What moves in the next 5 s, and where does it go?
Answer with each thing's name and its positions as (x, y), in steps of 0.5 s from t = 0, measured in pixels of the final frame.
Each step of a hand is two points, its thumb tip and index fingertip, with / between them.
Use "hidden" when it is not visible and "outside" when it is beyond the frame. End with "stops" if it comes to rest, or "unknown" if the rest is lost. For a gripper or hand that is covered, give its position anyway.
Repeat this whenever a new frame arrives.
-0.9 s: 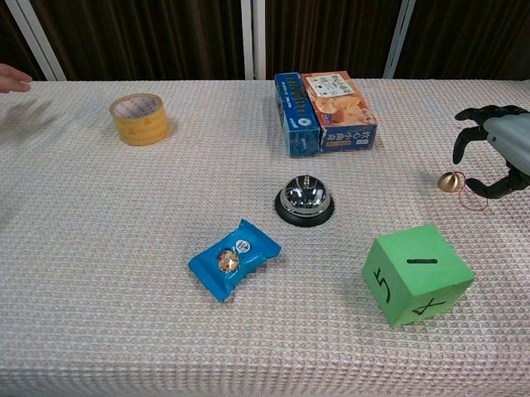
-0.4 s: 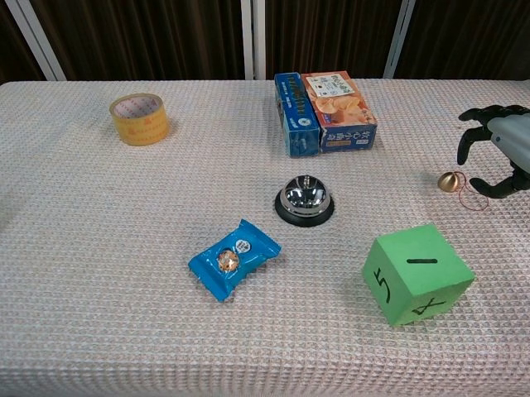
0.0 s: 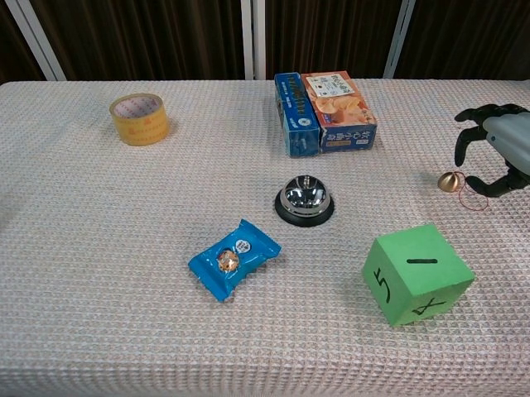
small brass bell with red string: (450, 182) (450, 182) (450, 182) (449, 182) (447, 178) (441, 165) (477, 145) (470, 175) (472, 186) (473, 193) (473, 194)
right robot hand: (467, 179)/(458, 165) (462, 178)/(455, 169) (459, 176)/(453, 171) (459, 175)/(453, 171) (458, 169)/(453, 166) (453, 155)/(448, 152) (489, 134)/(483, 132) (482, 165)/(476, 162) (483, 176)/(477, 173) (485, 189)/(466, 160) outside

